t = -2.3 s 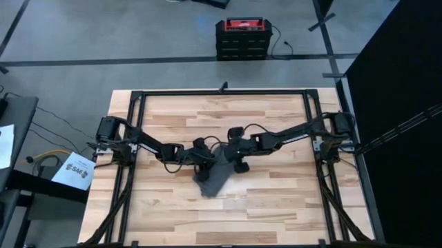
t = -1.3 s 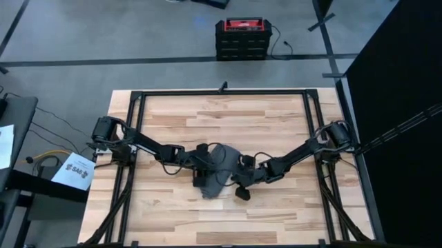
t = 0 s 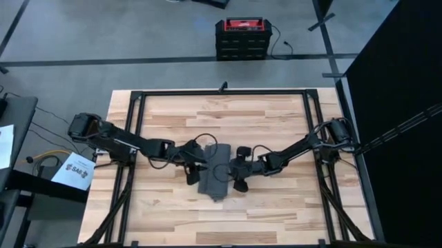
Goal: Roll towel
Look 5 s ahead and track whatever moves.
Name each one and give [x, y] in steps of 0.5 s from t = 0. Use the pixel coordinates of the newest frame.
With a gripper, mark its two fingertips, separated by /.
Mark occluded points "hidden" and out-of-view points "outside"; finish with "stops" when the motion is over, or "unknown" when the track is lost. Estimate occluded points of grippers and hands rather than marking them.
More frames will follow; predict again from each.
left gripper: [208, 169]/[209, 163] [203, 168]/[203, 164] [207, 167]/[207, 164] [213, 165]/[213, 162] [213, 165]/[213, 162] [213, 165]/[213, 162] [213, 164]/[213, 161] [209, 165]/[209, 161] [203, 166]/[202, 161] [197, 167]/[196, 161] [204, 167]/[204, 163]
right gripper: [227, 174]/[227, 169] [227, 172]/[227, 166] [227, 169]/[227, 163] [228, 165]/[228, 159] [227, 164]/[227, 158] [227, 165]/[227, 160] [225, 165]/[225, 159] [224, 164]/[224, 158] [222, 164]/[222, 158] [221, 163]/[221, 158] [233, 163]/[232, 157]

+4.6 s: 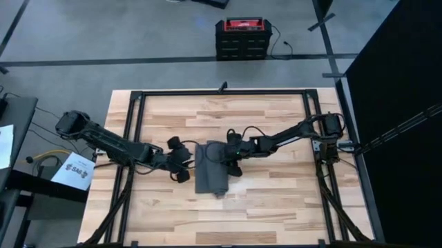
dark gray towel: [212, 169] [211, 169] [224, 167] [228, 160] [232, 160] [231, 160] [228, 160] [224, 161] [213, 162] [202, 163] [201, 162]
left gripper: [195, 167]/[195, 161] [207, 167]/[207, 164] [221, 167]/[221, 164] [226, 160]/[226, 157] [227, 160]/[227, 157] [226, 160]/[226, 157] [222, 159]/[222, 155] [218, 159]/[218, 153] [205, 162]/[205, 156] [191, 165]/[191, 160] [189, 162]/[188, 156]
right gripper: [221, 163]/[220, 158] [235, 163]/[235, 157] [239, 164]/[238, 158] [238, 158]/[238, 152] [241, 158]/[241, 152] [239, 158]/[239, 152] [237, 158]/[236, 151] [235, 158]/[234, 151] [224, 158]/[223, 151] [214, 159]/[213, 150] [213, 157]/[211, 148]

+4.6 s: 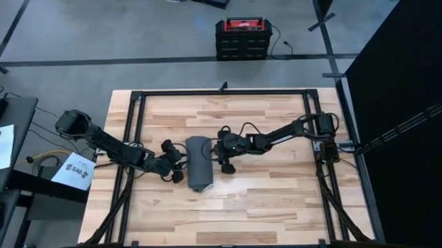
dark gray towel: [200, 163] [201, 162] [203, 161] [205, 160] [211, 161] [214, 162] [215, 163] [215, 163] [215, 163] stops
left gripper: [189, 166]/[189, 161] [189, 161]/[188, 155] [190, 155]/[188, 149] [191, 149]/[188, 143] [200, 151]/[200, 144] [205, 153]/[205, 145] [205, 153]/[205, 146] [202, 152]/[202, 145] [197, 153]/[196, 146] stops
right gripper: [212, 159]/[211, 150] [213, 156]/[211, 148] [213, 153]/[212, 146] [214, 150]/[213, 143] [221, 145]/[219, 139] [223, 143]/[222, 137] [223, 143]/[222, 138] [221, 145]/[220, 140] [221, 147]/[220, 142] [217, 147]/[216, 142] [215, 150]/[213, 145]

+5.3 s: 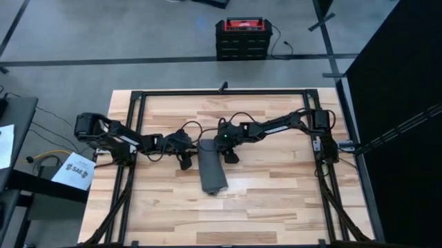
dark gray towel: [211, 166] [209, 167] [202, 167] stops
left gripper: [199, 153]/[198, 146] [202, 151]/[200, 144] [199, 149]/[198, 143] [198, 148]/[197, 143] [199, 154]/[198, 148] [203, 156]/[202, 150] [202, 157]/[201, 152] [199, 159]/[199, 154] [196, 175]/[196, 168] [196, 184]/[196, 177] [199, 183]/[199, 178]
right gripper: [214, 151]/[213, 145] [212, 152]/[211, 147] [211, 152]/[210, 146] [214, 153]/[213, 147] [212, 154]/[211, 149] [210, 154]/[209, 149] [212, 159]/[211, 153] [216, 165]/[215, 159] [215, 174]/[214, 169] [214, 180]/[212, 175] [211, 182]/[210, 176]

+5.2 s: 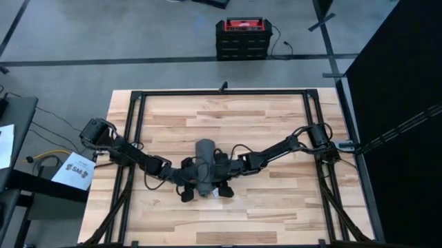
right gripper: [210, 183]/[209, 177] [210, 183]/[209, 177] [209, 183]/[208, 177] [209, 183]/[208, 177] [209, 183]/[208, 177] [211, 170]/[210, 164] [213, 174]/[211, 168] [214, 181]/[213, 176] [209, 185]/[208, 179] [211, 187]/[210, 181] [210, 189]/[209, 182]

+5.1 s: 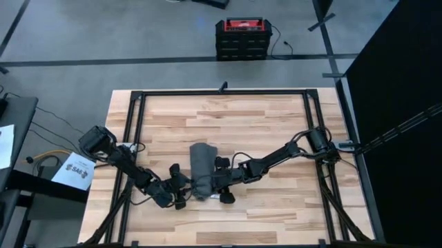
left gripper: [193, 188]/[193, 181] [195, 188]/[194, 181] [195, 188]/[194, 181] [196, 189]/[195, 182] [196, 189]/[195, 182] [196, 181]/[195, 174] [195, 172]/[195, 165] [195, 168]/[195, 161] [193, 166]/[193, 160] [190, 157]/[188, 150] [198, 152]/[198, 145]
right gripper: [209, 189]/[208, 183] [208, 187]/[207, 182] [214, 189]/[213, 183] [216, 185]/[215, 179] [218, 180]/[216, 175] [214, 176]/[213, 170] [210, 171]/[209, 166] [210, 167]/[210, 161] [214, 162]/[214, 156] stops

